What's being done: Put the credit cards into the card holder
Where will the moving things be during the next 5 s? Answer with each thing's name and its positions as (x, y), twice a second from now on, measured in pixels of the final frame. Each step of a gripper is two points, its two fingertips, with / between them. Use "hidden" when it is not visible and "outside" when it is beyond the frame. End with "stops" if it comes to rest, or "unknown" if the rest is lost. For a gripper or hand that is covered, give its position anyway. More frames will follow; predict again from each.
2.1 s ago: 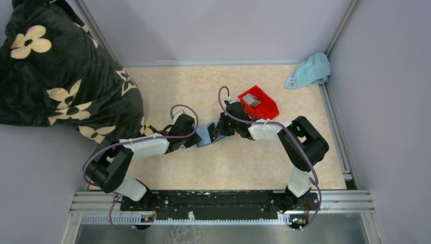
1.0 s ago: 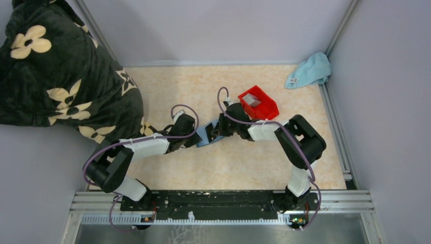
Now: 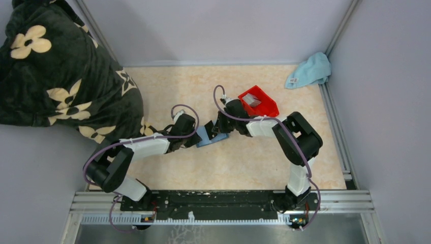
robot's right gripper: (214, 130)/(214, 130) (213, 131)/(213, 131) (214, 131)/(214, 131) (214, 133)/(214, 133) (214, 136)/(214, 136) (213, 138)/(213, 138) (210, 134)/(211, 134) (209, 134)/(209, 134) (209, 135)/(209, 135) (205, 134)/(210, 134) (204, 134)/(211, 133)

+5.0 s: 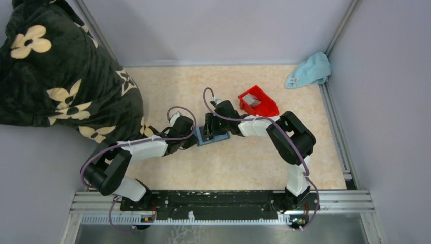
robot's right gripper: (204, 134)/(211, 133) (203, 134)/(211, 133) (201, 133)/(211, 131) (200, 134)/(211, 131) (200, 135)/(211, 131) (200, 134)/(211, 130) (201, 133)/(213, 130) (202, 133)/(213, 129) (202, 134)/(214, 130) (208, 130)/(220, 128) (216, 128)/(221, 128)

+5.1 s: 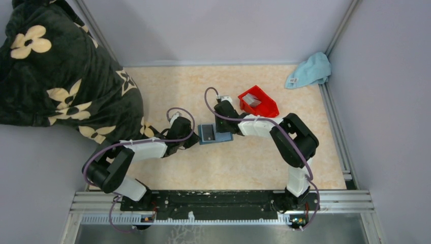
blue card holder: (216, 133) (216, 133) (216, 133) (216, 133) (216, 133) (213, 134) (210, 136) (207, 137) (207, 136) (209, 133) (209, 133)
black credit card: (208, 133) (208, 133) (208, 133) (208, 133) (208, 133) (206, 134) (202, 135) (199, 136) (199, 135) (201, 133) (201, 131)
robot's left gripper: (199, 140)/(199, 140) (199, 140)/(200, 140) (199, 140)/(200, 140) (199, 140)/(200, 140) (199, 140)/(200, 140) (198, 140)/(199, 140) (191, 144)/(194, 142) (190, 144)/(192, 142) (191, 143)/(193, 142) (192, 140)/(193, 139) (193, 139)/(194, 138)
robot's right gripper: (217, 128)/(221, 128) (220, 128)/(220, 128) (218, 130)/(218, 130) (214, 131)/(215, 131) (214, 131)/(214, 131) (215, 130)/(219, 128) (219, 117)/(225, 115) (222, 131)/(222, 131) (216, 137)/(216, 137) (213, 137)/(213, 137) (210, 137)/(210, 137)

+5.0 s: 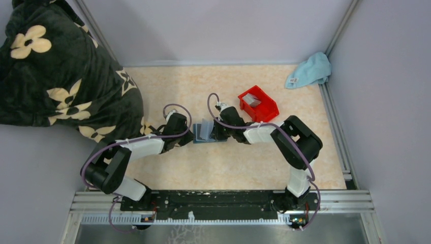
robot's right gripper: (210, 136)/(210, 136) (207, 134)/(207, 134) (210, 129)/(210, 129) (216, 127)/(216, 127) (219, 132)/(219, 132) (218, 139)/(218, 139) (217, 142)/(217, 141) (215, 141)/(215, 141) (215, 140)/(215, 140) (215, 138)/(215, 138) (214, 135)/(214, 135)

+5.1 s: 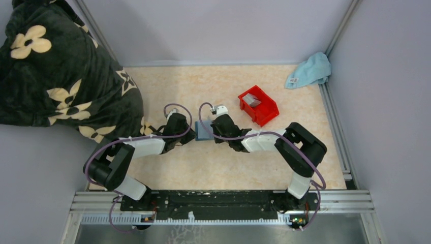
blue card holder: (211, 131) (211, 131) (211, 131) (211, 131) (211, 130) (209, 131) (206, 132) (203, 133) (205, 135) stops
robot's left gripper: (195, 137)/(197, 136) (195, 137)/(197, 136) (196, 137)/(197, 136) (195, 137)/(197, 136) (195, 137)/(197, 136) (190, 139)/(192, 138) (185, 144)/(188, 142) (185, 142)/(187, 140) (189, 140)/(191, 139) stops
robot's right gripper: (214, 134)/(214, 134) (213, 133)/(213, 133) (208, 130)/(208, 130) (205, 131)/(205, 131) (201, 133)/(201, 133) (201, 133)/(201, 133) (201, 134)/(201, 133) (198, 136)/(199, 135) stops

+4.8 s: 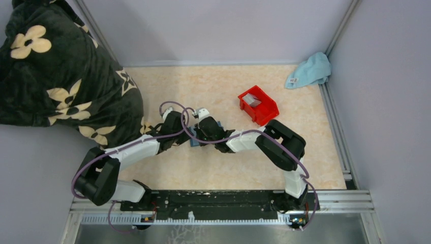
robot's right gripper: (197, 137)/(197, 137) (197, 137)/(197, 137) (198, 137)/(201, 135) (205, 124)/(213, 121) (232, 95)/(247, 92) (244, 92)/(258, 91) (248, 96)/(260, 96) (248, 97)/(257, 98) (249, 97)/(255, 97) stops

